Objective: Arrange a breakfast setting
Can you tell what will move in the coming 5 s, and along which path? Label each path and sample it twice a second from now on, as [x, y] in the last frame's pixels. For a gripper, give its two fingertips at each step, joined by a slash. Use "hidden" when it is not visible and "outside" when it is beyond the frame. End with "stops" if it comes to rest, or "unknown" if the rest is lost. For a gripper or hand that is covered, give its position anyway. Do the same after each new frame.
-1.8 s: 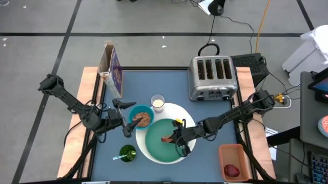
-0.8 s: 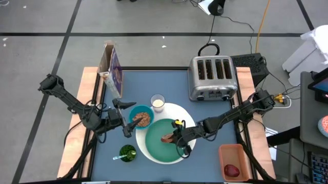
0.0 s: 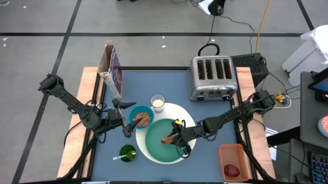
robot's right gripper: [169, 142]/[167, 136] [170, 145]/[167, 137] [175, 149]/[171, 140] [186, 147]/[182, 137] [213, 160]/[208, 152] [228, 172]/[228, 164] [232, 177]/[233, 168] [233, 175]/[234, 165] [235, 175]/[236, 166] [234, 175]/[234, 165] [232, 177]/[232, 168]

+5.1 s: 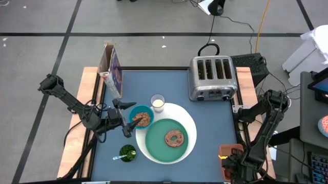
dark red apple: [232, 171] [232, 171] [232, 171] hidden hidden hidden hidden hidden hidden hidden [208, 148]
robot's right gripper: [231, 178]/[232, 168] [232, 178]/[231, 168] [232, 178]/[231, 167] [232, 180]/[231, 167] [232, 171]/[234, 159] [232, 170]/[233, 158] [233, 170]/[234, 161] [233, 171]/[234, 163] [233, 170]/[234, 162] [229, 168]/[230, 160] [204, 155]/[203, 146]

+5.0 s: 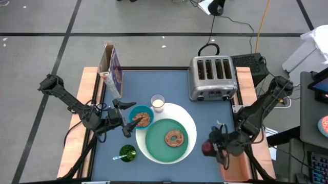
dark red apple: [208, 148] [199, 131] [189, 115] [185, 108] [184, 108] [184, 110] stops
robot's right gripper: [204, 155]/[203, 146] [183, 133]/[183, 122] [178, 113]/[180, 104] [180, 110]/[183, 102] [178, 111]/[181, 104] [178, 113]/[182, 106] stops

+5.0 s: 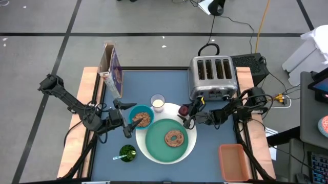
robot's left gripper: [137, 104]/[143, 119] [137, 104]/[143, 119] [137, 104]/[143, 119] [138, 108]/[141, 122] [131, 129]/[132, 135] [105, 150]/[117, 150] [104, 153]/[118, 152] [110, 156]/[124, 156] [111, 159]/[124, 160] [115, 159]/[125, 159] [117, 159]/[123, 159]

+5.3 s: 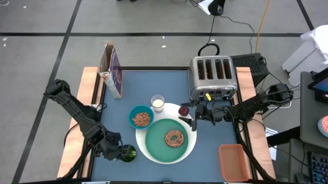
spoon with light blue handle: [125, 156] [126, 157] [126, 157] [126, 157] [125, 157] [122, 156] [120, 147] [119, 130] [118, 112] [125, 113] [125, 116]
robot's left gripper: [118, 159]/[122, 159] [119, 161]/[123, 161] [117, 162]/[121, 162] [118, 162]/[120, 162] [119, 164]/[121, 164] [115, 162]/[117, 162] [110, 156]/[111, 156] [111, 131]/[112, 131] [114, 122]/[115, 121] [122, 122]/[124, 121] [124, 126]/[125, 125]

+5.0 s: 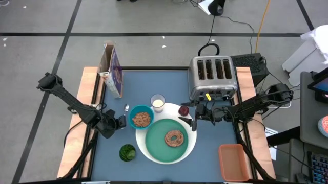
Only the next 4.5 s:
robot's left gripper: [124, 126]/[125, 125] [124, 126]/[125, 126] [124, 127]/[125, 126] [123, 127]/[126, 126] [119, 132]/[123, 131] [116, 136]/[119, 135] [119, 129]/[121, 129] [125, 113]/[125, 117] [121, 99]/[121, 104] [116, 97]/[116, 102]
robot's right gripper: [178, 116]/[181, 104] [178, 116]/[181, 104] [178, 116]/[181, 104] [178, 116]/[181, 104] [178, 116]/[181, 104] [178, 115]/[181, 103] [183, 111]/[185, 99] [195, 103]/[196, 93] [204, 97]/[205, 92] [210, 98]/[210, 97]

